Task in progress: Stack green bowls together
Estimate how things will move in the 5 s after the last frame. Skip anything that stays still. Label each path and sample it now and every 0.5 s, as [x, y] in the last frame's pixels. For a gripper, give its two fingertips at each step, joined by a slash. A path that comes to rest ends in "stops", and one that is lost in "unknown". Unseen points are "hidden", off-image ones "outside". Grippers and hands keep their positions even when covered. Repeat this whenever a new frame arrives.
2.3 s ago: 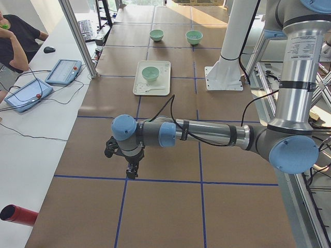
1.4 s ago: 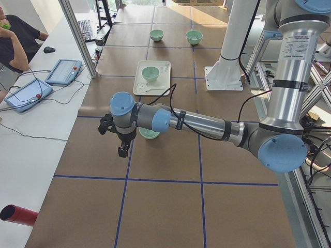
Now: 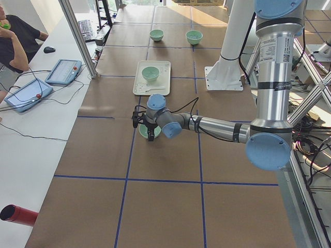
green bowl: [149, 130] [149, 130] [149, 128] [147, 120] [143, 101] [140, 83] [138, 69] [139, 66] [141, 65] [143, 66] [146, 66]
robot's left gripper: [149, 140]/[149, 126] [151, 145]/[151, 133] [151, 140]/[151, 137] [148, 133]/[148, 132] [135, 104]/[135, 103] [144, 82]/[143, 82] [146, 73]/[146, 73] [146, 71]/[146, 70] [148, 72]/[148, 71] [150, 72]/[150, 71] [151, 73]/[151, 73]
robot's right gripper: [161, 3]/outside [160, 3]/outside [160, 3]/[160, 0] [159, 4]/[159, 1] [155, 10]/[156, 7] [154, 19]/[155, 16] [156, 29]/[157, 25] [158, 35]/[158, 31] [158, 35]/[158, 34] [157, 32]/[157, 32] [155, 29]/[155, 29]

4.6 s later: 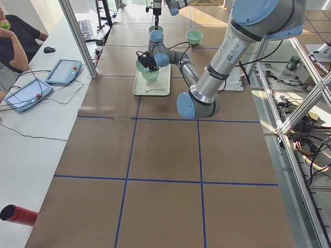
green bowl: [144, 66] [146, 66] [148, 67] [149, 69] [150, 71] [151, 72] hidden hidden hidden hidden hidden
green bowl: [156, 32] [154, 30] [153, 29] [151, 30] [148, 32] hidden hidden [150, 58] [151, 61] [150, 66] [149, 69]
robot's left gripper: [151, 72]/[150, 72] [152, 73]/[151, 73] [155, 73]/[154, 72] [156, 75]/[153, 72] [156, 77]/[149, 68] [144, 79]/[140, 69] [135, 93]/[134, 82] [131, 109]/[133, 98] [131, 113]/[133, 102] [129, 118]/[132, 106] [128, 125]/[131, 113]
robot's right gripper: [157, 31]/[157, 31] [154, 29]/[154, 29] [153, 28]/[154, 28] [153, 28]/[153, 27] [151, 27]/[151, 27] [150, 39]/[150, 39] [150, 53]/[150, 52] [151, 58]/[151, 58] [152, 61]/[152, 60] [152, 61]/[152, 60] [149, 58]/[153, 55]

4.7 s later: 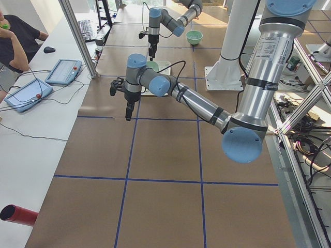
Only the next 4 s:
robot's left gripper: [128, 120]/[131, 108] [130, 130]/[134, 118] [132, 148]/[137, 134] [136, 168]/[141, 151] [145, 181]/[148, 163] stops
robot's right gripper: [151, 61]/[153, 59] [149, 51]/[152, 47] [155, 31]/[155, 27] [160, 13]/[159, 10] [164, 6]/[162, 3] [166, 5]/[165, 2] stops

